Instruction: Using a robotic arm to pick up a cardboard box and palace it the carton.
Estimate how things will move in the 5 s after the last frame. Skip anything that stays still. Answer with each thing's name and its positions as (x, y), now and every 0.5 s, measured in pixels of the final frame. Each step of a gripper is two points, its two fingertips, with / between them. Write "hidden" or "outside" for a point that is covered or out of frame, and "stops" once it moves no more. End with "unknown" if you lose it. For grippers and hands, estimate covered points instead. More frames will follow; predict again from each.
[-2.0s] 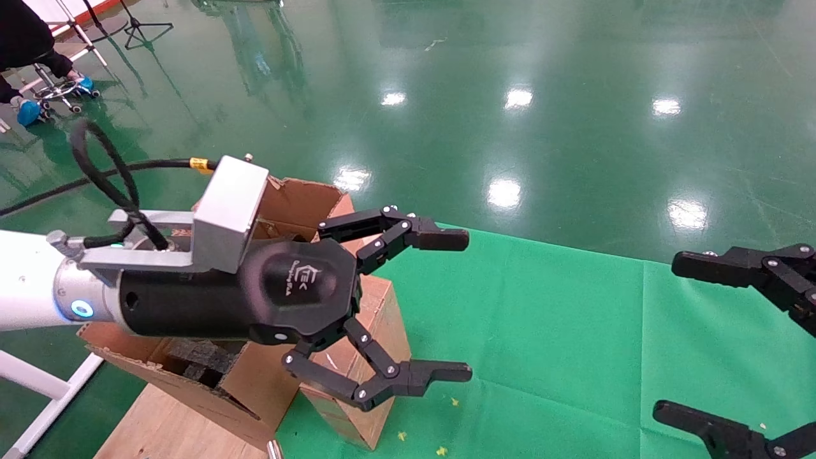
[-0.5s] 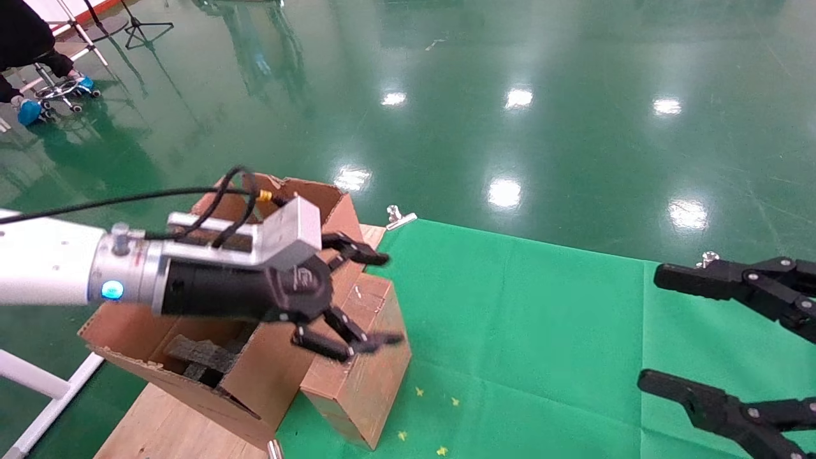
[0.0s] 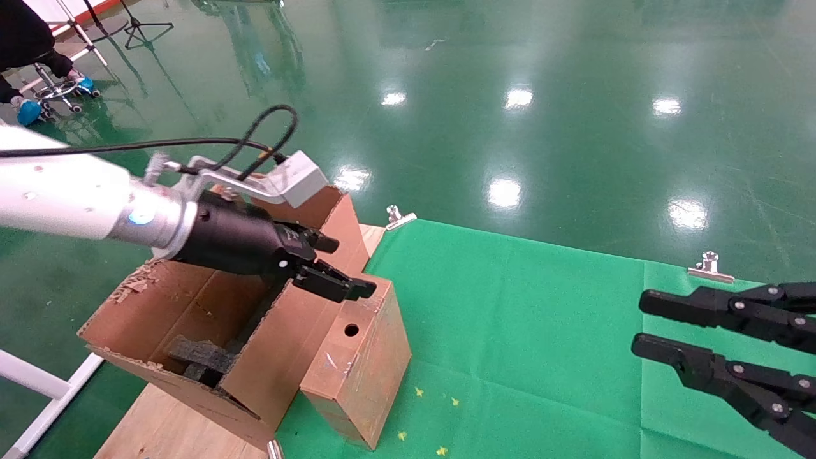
small brown cardboard box: (357, 361) (357, 361) (357, 361) (356, 361) (351, 361) (357, 270) (312, 258) (253, 272) (195, 285) (193, 301) (197, 307)
robot's left gripper: (377, 295)/(353, 255) (389, 326)/(363, 287) (383, 342)/(359, 301) (382, 342)/(358, 302) (383, 332)/(364, 301) (371, 215)/(360, 200) (249, 135)/(238, 123) (196, 191)/(185, 181) (194, 234)/(183, 226) (201, 274)/(193, 268) (203, 278)/(192, 271)
robot's right gripper: (762, 391)/(766, 340) (759, 369)/(760, 358) (759, 367)/(759, 360) (759, 372)/(761, 355) (765, 399)/(770, 335) (787, 440)/(795, 313) (801, 457)/(807, 307) stops

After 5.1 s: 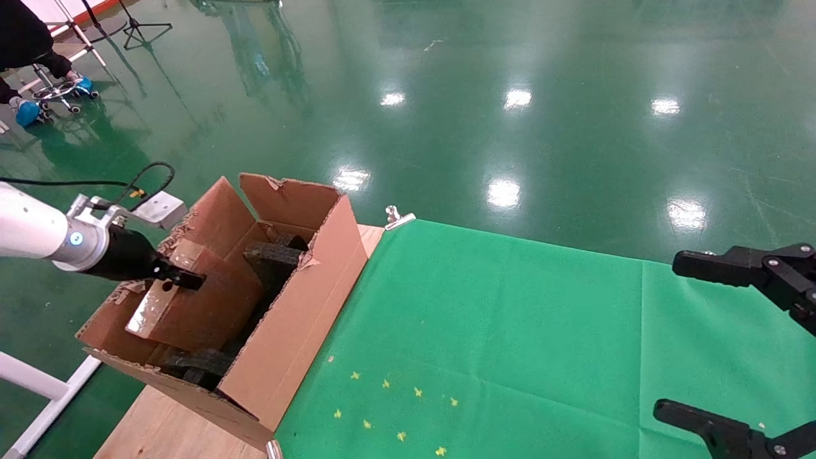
small brown cardboard box: (198, 307) (252, 340) (252, 340) (252, 340) (252, 340) (252, 340) (252, 340) hidden hidden hidden hidden
robot's left gripper: (203, 278)/(191, 269) (240, 247)/(219, 230) (272, 218)/(248, 191) (297, 222)/(274, 191) (355, 234)/(335, 194) (407, 260)/(393, 206) (449, 314)/(443, 230) (466, 374)/(468, 256) (465, 368)/(466, 254) stops

